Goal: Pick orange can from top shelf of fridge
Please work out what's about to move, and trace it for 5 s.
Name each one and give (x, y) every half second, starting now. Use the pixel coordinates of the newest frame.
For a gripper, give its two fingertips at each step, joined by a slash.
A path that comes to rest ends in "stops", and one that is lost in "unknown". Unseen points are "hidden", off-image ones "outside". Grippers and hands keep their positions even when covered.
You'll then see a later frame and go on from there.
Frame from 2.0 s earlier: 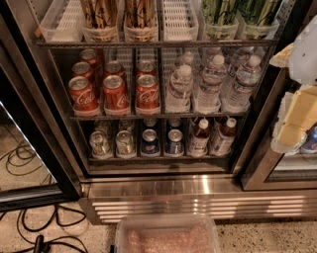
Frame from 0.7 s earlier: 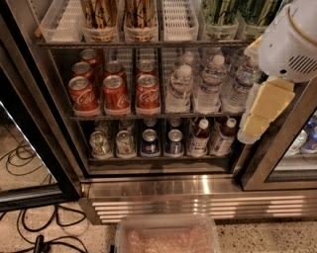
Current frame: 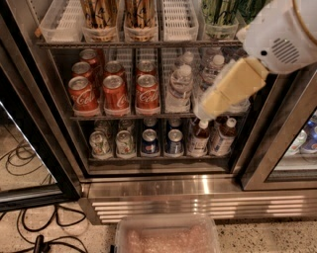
robot gripper with yellow fingers: (200, 115)/(239, 35) (184, 95)/(221, 34) (167, 75)/(204, 33) (129, 91)/(156, 62) (103, 72)/(127, 48) (102, 56)/(121, 38) (129, 62)/(138, 53) (124, 55)/(136, 47) (117, 41)/(137, 32) (110, 27)/(138, 17) (108, 22)/(140, 12)

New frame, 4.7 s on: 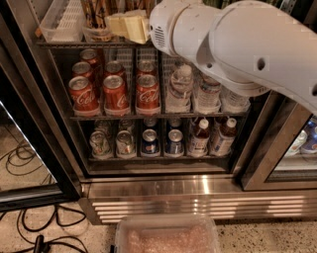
orange La Croix can: (140, 16) (140, 16) (140, 16) (140, 16) (140, 16) (140, 16) (140, 16) (140, 16) (139, 10) (140, 3) (145, 1)
robot gripper with yellow fingers: (107, 22)/(138, 12) (108, 22)/(140, 12) (109, 22)/(143, 11) (110, 22)/(146, 10) (110, 21)/(147, 9) (114, 17)/(149, 8) (119, 12)/(150, 8) (121, 11)/(151, 7) (121, 6)/(151, 4) (120, 0)/(151, 0) outside

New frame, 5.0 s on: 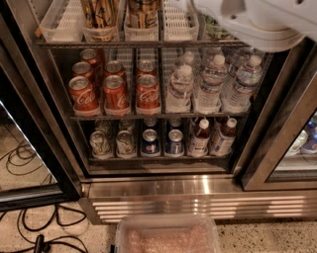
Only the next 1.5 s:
orange La Croix can: (145, 1) (156, 17) (168, 33) (175, 43)
orange La Croix can: (142, 8) (141, 11) (141, 14) (141, 15)

